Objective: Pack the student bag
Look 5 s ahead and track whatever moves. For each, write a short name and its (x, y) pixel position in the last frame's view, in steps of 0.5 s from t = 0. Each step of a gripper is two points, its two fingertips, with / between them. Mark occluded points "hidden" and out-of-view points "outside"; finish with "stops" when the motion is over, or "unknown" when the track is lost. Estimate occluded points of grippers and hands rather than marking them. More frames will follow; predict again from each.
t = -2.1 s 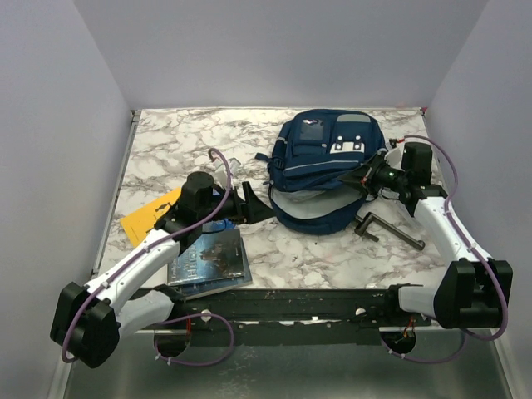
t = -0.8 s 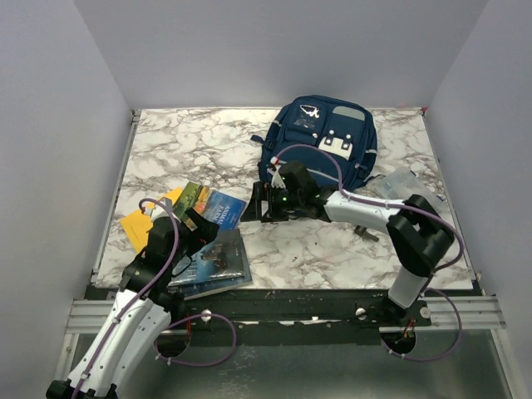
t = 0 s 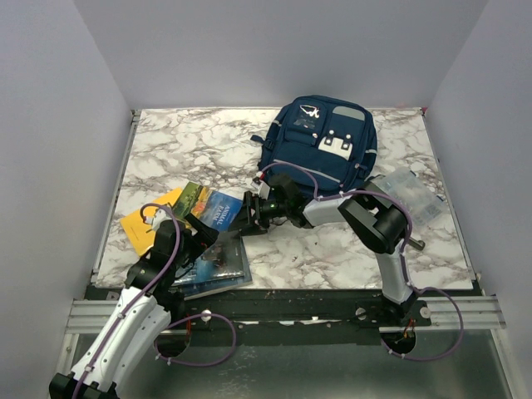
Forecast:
glossy Wuthering Heights book: (206, 257) (202, 259) (203, 256) (221, 242) (232, 233) (231, 231) (227, 229) (233, 227) (251, 221) (272, 201) (269, 204)
blue and green Animal Farm book: (209, 207) (209, 207) (209, 207) (216, 201) (222, 196) stops
robot's left gripper: (197, 248)/(216, 232) (198, 247)/(216, 231) (198, 241)/(218, 227) (214, 235)/(235, 225) (220, 234)/(238, 223) (219, 237)/(237, 226) (223, 240)/(241, 230) (222, 235)/(241, 226) (205, 190)/(229, 186) (223, 208)/(234, 199) (242, 209)/(243, 207)
robot's right gripper: (229, 230)/(238, 235) (229, 233)/(236, 238) (233, 236)/(233, 236) (271, 218)/(271, 218) (273, 229)/(281, 236) (255, 232)/(263, 242) (252, 230)/(259, 237) (253, 228)/(255, 230) (281, 217)/(283, 219) (303, 199)/(304, 201) (304, 200)/(304, 201)

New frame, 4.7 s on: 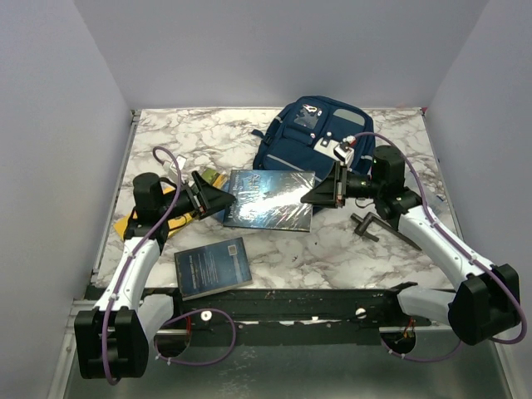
glossy Wuthering Heights book: (269, 199) (269, 207) (267, 204) (254, 182) (224, 192) (211, 203) stops
robot's left gripper: (226, 204)/(234, 196) (245, 213)/(244, 212) (245, 220)/(244, 219) (240, 199)/(241, 198) (201, 191)/(205, 190) (206, 210)/(211, 208) stops
robot's right gripper: (303, 199)/(304, 200) (304, 201)/(304, 202) (304, 204)/(304, 205) (304, 185)/(316, 189) (294, 208)/(314, 198) (298, 213)/(309, 198) (300, 203)/(304, 196) (299, 205)/(305, 194) (298, 205)/(305, 192) (294, 208)/(304, 192) (298, 195)/(300, 192)

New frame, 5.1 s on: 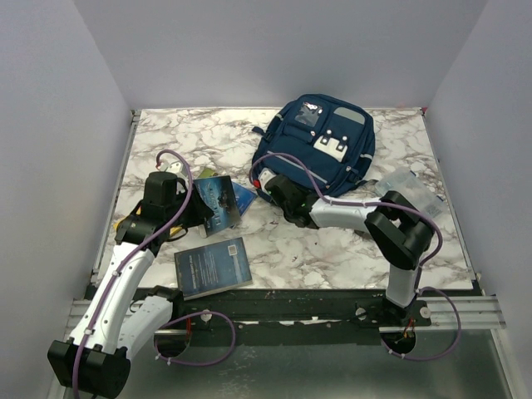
navy blue backpack: (313, 152) (314, 153) (310, 155) (306, 155) (311, 151) (315, 150) (320, 150) (321, 150) (304, 153) stops
glossy Wuthering Heights book: (213, 205) (239, 194) (260, 183) (280, 170) (287, 158) (290, 152) (299, 148) (304, 147) (298, 156) (304, 157) (305, 158)
robot's left gripper: (208, 213)/(212, 212) (228, 203)/(231, 202) (250, 192)/(252, 189) (276, 176)/(277, 173) (284, 164)/(285, 161) (286, 160)/(287, 157) (296, 157)/(297, 154) (307, 156)/(310, 153) (293, 162)/(295, 159) (301, 166)/(309, 154) (299, 150)/(302, 147)
robot's right gripper: (300, 191)/(300, 191) (305, 157)/(305, 157) (306, 144)/(306, 144) (302, 134)/(302, 134) (309, 131)/(309, 131) (308, 130)/(308, 130) (306, 126)/(306, 126) (312, 127)/(312, 127) (290, 132)/(290, 132) (293, 133)/(293, 133) (296, 129)/(296, 129)

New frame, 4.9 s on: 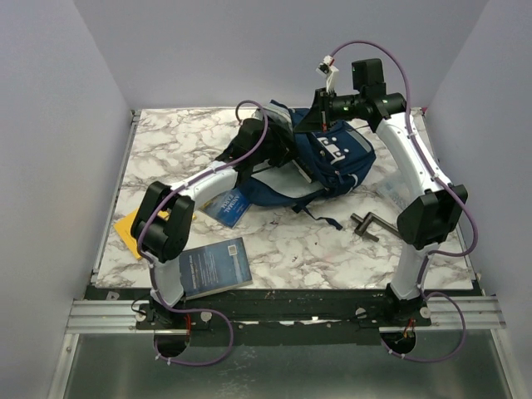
navy blue backpack: (304, 155) (304, 154) (304, 154) (309, 152) (317, 152) (328, 150) (335, 144) stops
glossy Wuthering Heights book: (305, 158) (307, 157) (308, 156) (312, 150) (319, 147) hidden hidden hidden hidden hidden hidden
robot's left gripper: (298, 154)/(302, 149) (293, 164)/(300, 157) (305, 167)/(310, 161) (299, 131)/(301, 128) (294, 155)/(303, 146) (254, 177)/(263, 169) (191, 203)/(209, 188) (198, 244)/(213, 226) stops
robot's right gripper: (296, 129)/(296, 129) (298, 130)/(298, 130) (299, 131)/(299, 131) (302, 132)/(302, 132) (314, 131)/(314, 131) (323, 131)/(326, 131) (286, 160)/(304, 158) (249, 255)/(262, 257) (243, 270)/(255, 273) (238, 275)/(246, 279) (241, 275)/(241, 275)

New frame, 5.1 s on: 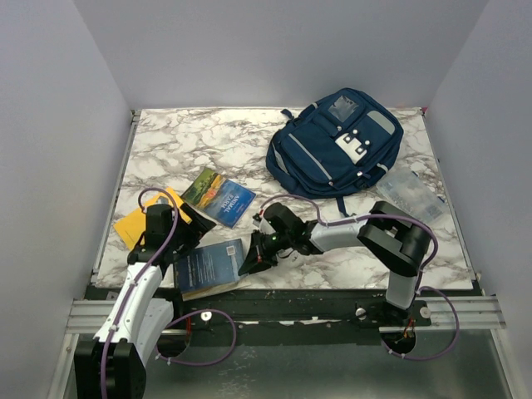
dark blue book with barcode: (210, 268) (232, 233) (261, 209) (263, 220) (259, 230) (255, 236) (249, 230) (252, 243) (254, 247) (255, 249) (264, 215)
robot's left gripper: (199, 240)/(215, 224) (197, 204)/(218, 196) (219, 209)/(232, 198) (232, 184)/(249, 185) (263, 197)/(267, 199) (269, 207)/(269, 208) (260, 206)/(261, 207) (267, 220)/(268, 222) (270, 227)/(270, 229) (268, 212)/(272, 220) (219, 184)/(237, 193)
robot's right gripper: (242, 273)/(242, 273) (261, 227)/(261, 227) (282, 222)/(282, 222) (284, 231)/(284, 231) (285, 236)/(285, 236) (286, 239)/(286, 239) (292, 230)/(303, 222) (278, 212)/(282, 195) (278, 241)/(278, 230) (279, 237)/(279, 236) (290, 207)/(290, 206)

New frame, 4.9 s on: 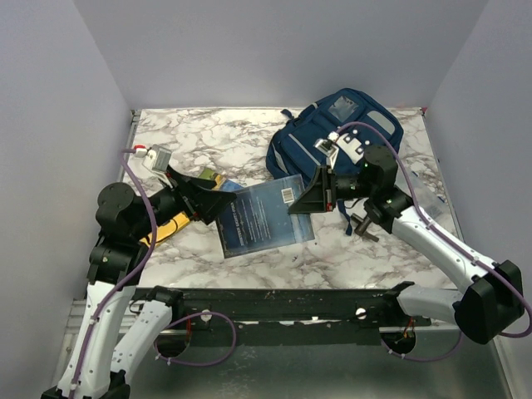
navy blue backpack: (335, 144) (335, 144) (335, 144) (335, 144) (335, 144) (335, 144) (335, 144) (335, 144) (334, 147) (328, 150) (318, 151)
dark blue book with barcode: (263, 216) (267, 204) (266, 196) (255, 183) (209, 164) (204, 181) (207, 181) (214, 183) (244, 175) (277, 168) (291, 153)
robot's left gripper: (217, 181)/(236, 192) (228, 199)/(239, 209) (241, 201)/(240, 205) (247, 186)/(248, 186) (197, 174)/(201, 173) (199, 184)/(203, 183) (201, 185)/(204, 184) (205, 186)/(208, 185) (234, 179)/(237, 177) (272, 170)/(273, 168) (283, 153)/(284, 150)
robot's right gripper: (289, 210)/(289, 209) (297, 196)/(297, 195) (299, 186)/(297, 185) (292, 162)/(296, 160) (307, 166)/(324, 166) (289, 175)/(300, 172) (290, 175)/(297, 173) (294, 164)/(294, 164) (298, 137)/(298, 137) (294, 129)/(294, 129) (290, 122)/(290, 122)

